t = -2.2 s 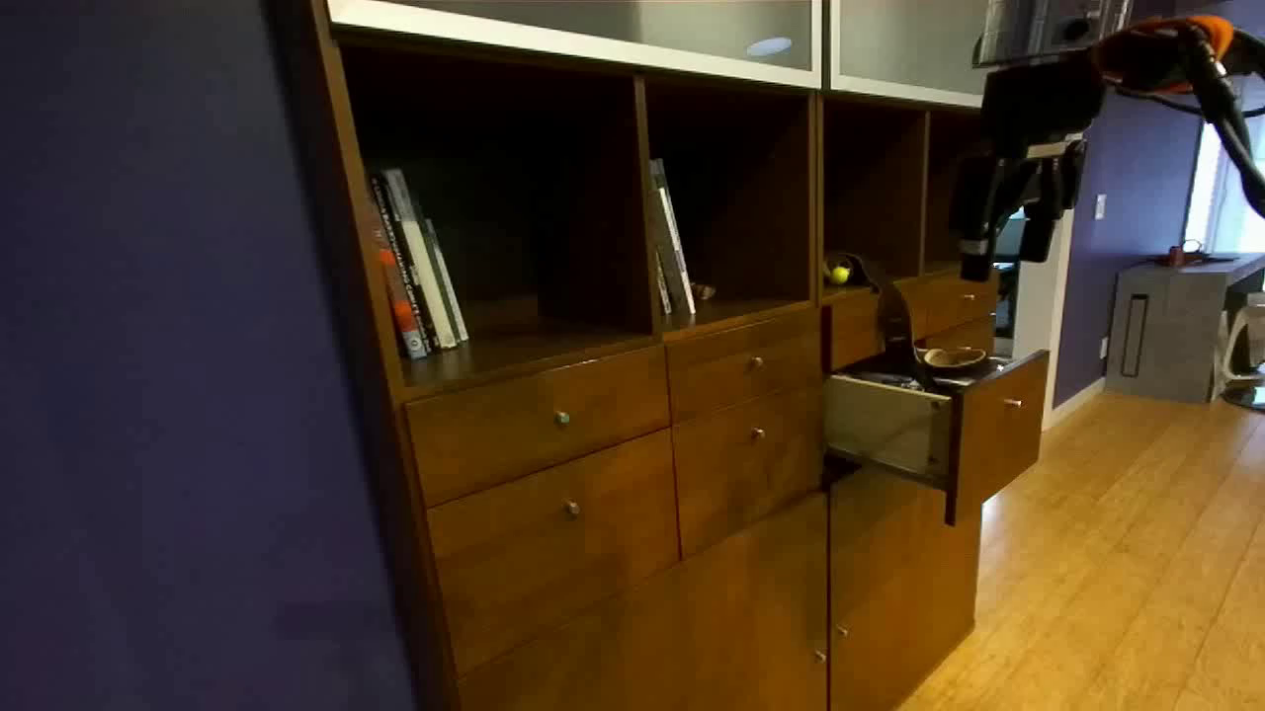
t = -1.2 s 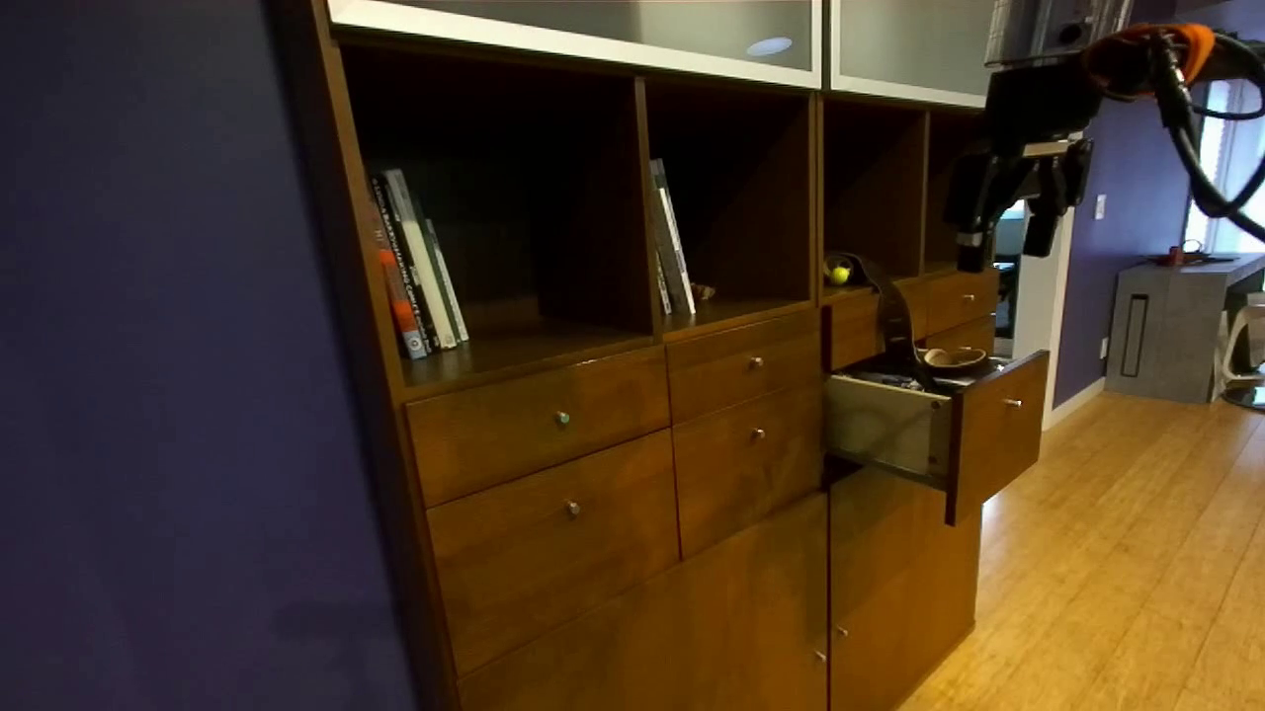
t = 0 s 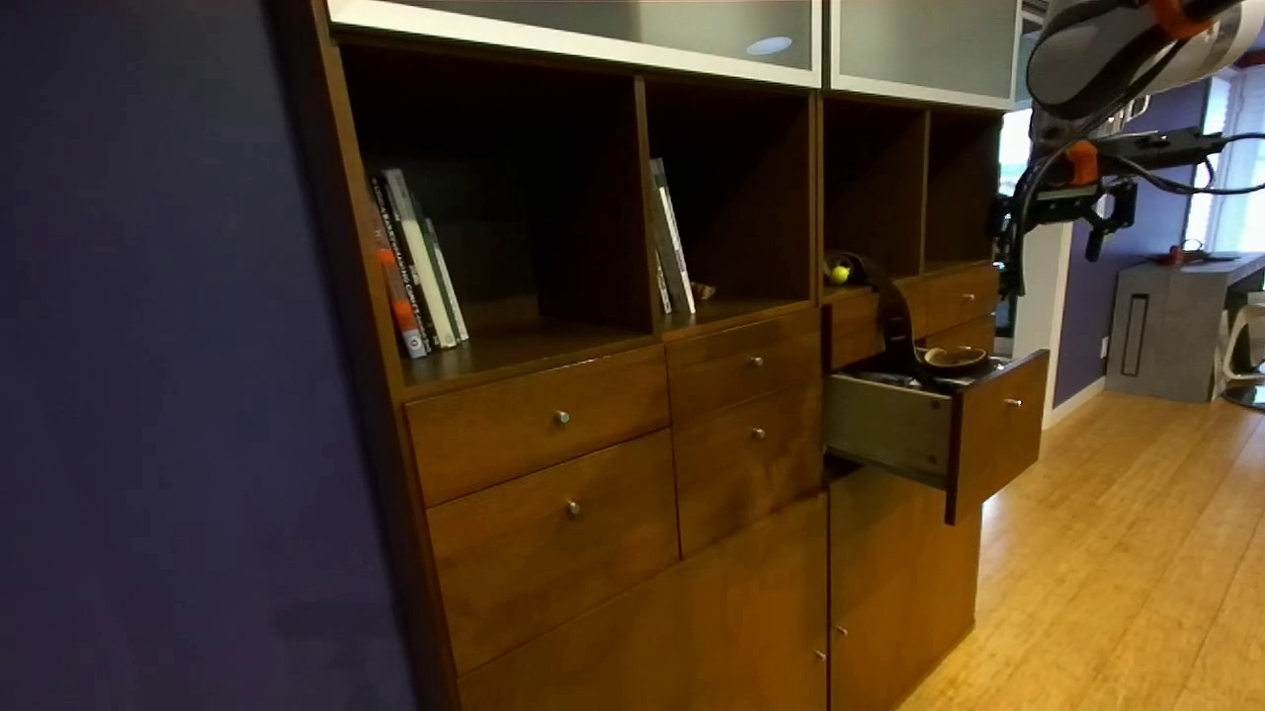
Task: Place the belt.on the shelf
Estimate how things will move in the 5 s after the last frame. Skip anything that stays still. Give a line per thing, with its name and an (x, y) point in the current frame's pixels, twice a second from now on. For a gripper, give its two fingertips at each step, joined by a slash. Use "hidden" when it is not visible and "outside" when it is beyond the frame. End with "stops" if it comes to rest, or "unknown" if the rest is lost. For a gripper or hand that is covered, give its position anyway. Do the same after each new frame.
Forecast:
dark leather belt: (911, 332) (911, 332) (911, 332) (911, 332) (911, 332) (911, 332) (911, 332) (909, 328) (901, 313) (894, 284) (892, 249)
gripper: (1088, 259)/(1012, 267) (1098, 271)/(1022, 282) (1077, 288)/(1005, 295) (1050, 315)/(985, 319) (1031, 334)/(972, 337) (1016, 353)/(970, 354) (1003, 360)/(961, 359) (986, 358)/(975, 358) (960, 310)/(957, 310) (931, 229)/(928, 228) (933, 159)/(931, 158)

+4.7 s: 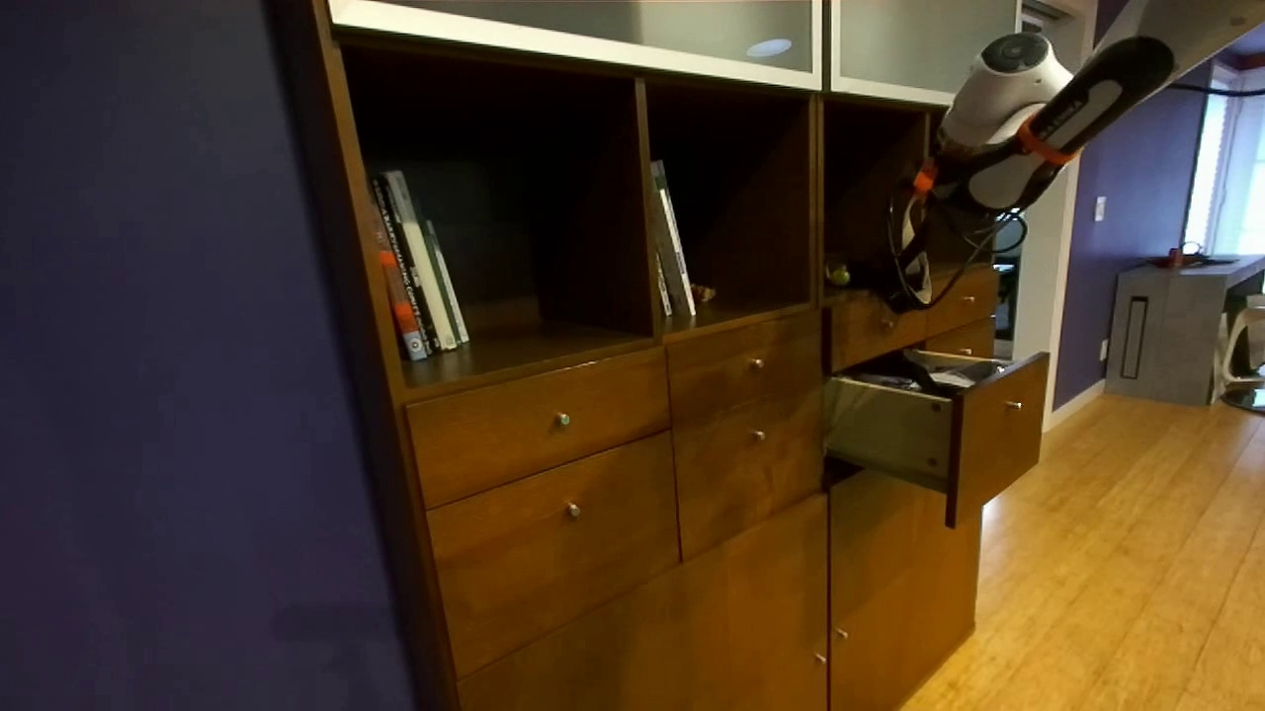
dark leather belt: (893, 273) (892, 237) (894, 235) (891, 237) (877, 244) (864, 251) (855, 257) stops
gripper: (929, 205)/(927, 204) (928, 143)/(926, 141) (915, 156)/(913, 154) (905, 157)/(902, 156) (856, 161)/(855, 159) (843, 194)/(842, 193) (825, 215)/(821, 208) (831, 233)/(815, 209) (856, 218)/(828, 190) (892, 209)/(862, 182) (911, 195)/(881, 164)

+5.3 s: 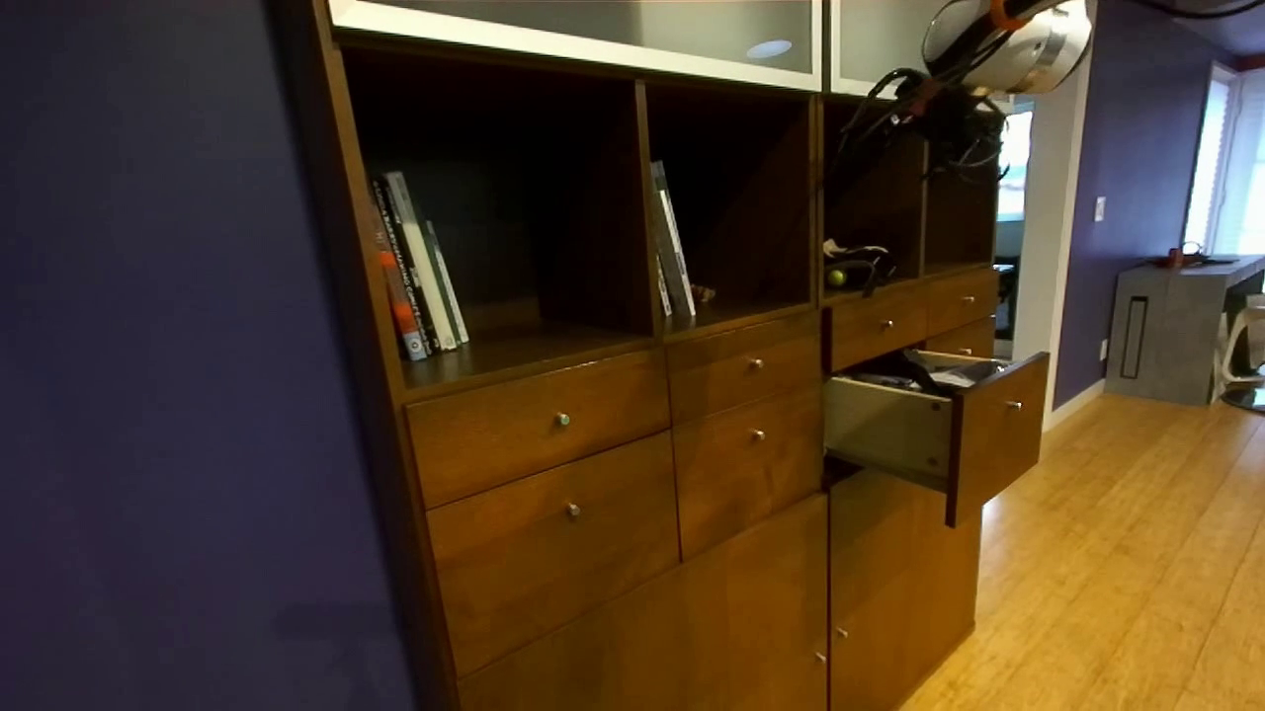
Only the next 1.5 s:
gripper: (924, 175)/(886, 147) (1019, 153)/(963, 136) (1039, 170)/(984, 157) unknown

